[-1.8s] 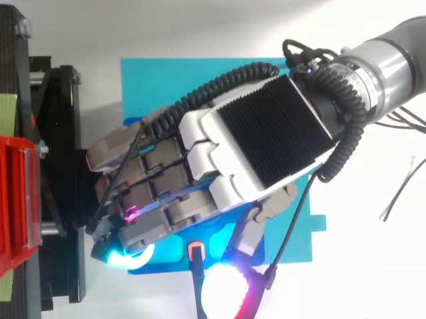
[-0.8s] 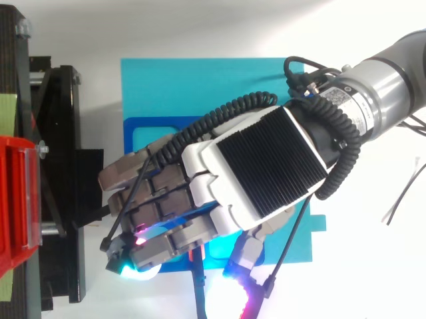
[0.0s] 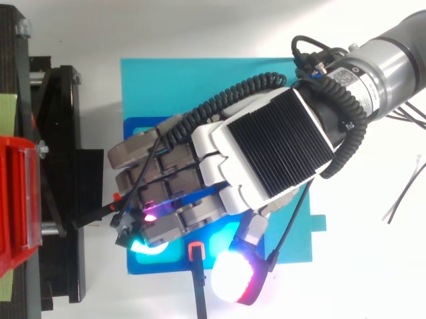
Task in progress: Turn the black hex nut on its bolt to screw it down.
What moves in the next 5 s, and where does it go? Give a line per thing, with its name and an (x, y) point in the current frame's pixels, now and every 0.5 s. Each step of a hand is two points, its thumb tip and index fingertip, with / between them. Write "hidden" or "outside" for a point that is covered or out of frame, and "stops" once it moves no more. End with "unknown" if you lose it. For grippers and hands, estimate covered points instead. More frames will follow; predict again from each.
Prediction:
five-fingered robot hand: (230, 280)/(149, 242) (238, 261)/(154, 223) (245, 241)/(159, 203) (253, 221)/(164, 184) (259, 224)/(165, 188) (250, 249)/(155, 211) (230, 289)/(138, 246) (232, 281)/(141, 240) (239, 262)/(150, 224) (246, 243)/(159, 207) (256, 216)/(170, 181)

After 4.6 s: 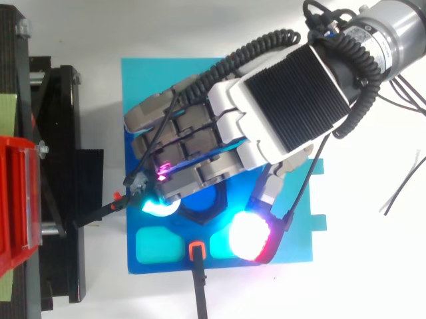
five-fingered robot hand: (248, 239)/(160, 204) (258, 211)/(172, 176) (257, 229)/(164, 192) (245, 273)/(151, 235) (233, 295)/(146, 259) (229, 292)/(145, 261) (231, 292)/(147, 262) (235, 286)/(151, 257) (240, 272)/(155, 245) (244, 253)/(158, 228) (249, 234)/(159, 215)

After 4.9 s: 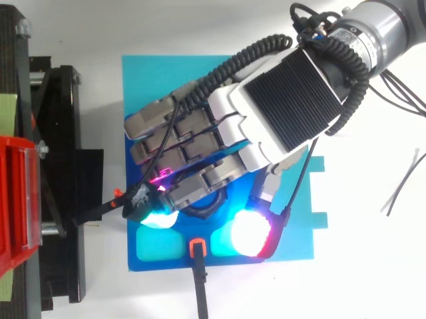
five-fingered robot hand: (249, 236)/(160, 217) (252, 227)/(158, 211) (234, 228)/(160, 217) (212, 233)/(150, 225) (229, 238)/(149, 222) (232, 229)/(147, 215) (232, 226)/(152, 215) (233, 221)/(155, 211) (234, 218)/(156, 207) stops

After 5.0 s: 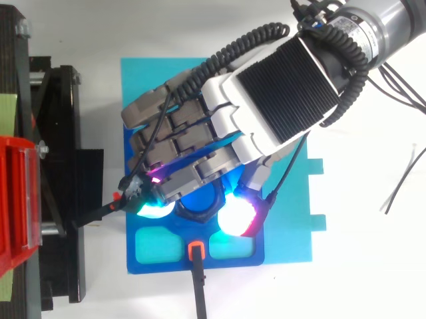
five-fingered robot hand: (235, 217)/(156, 207) (263, 231)/(170, 225) (309, 226)/(210, 215) (380, 206)/(289, 178) (418, 201)/(351, 154) (425, 183)/(348, 128) (425, 185)/(347, 130) (425, 186)/(336, 129) (425, 188)/(329, 131) (425, 192)/(331, 137) (425, 194)/(331, 139)

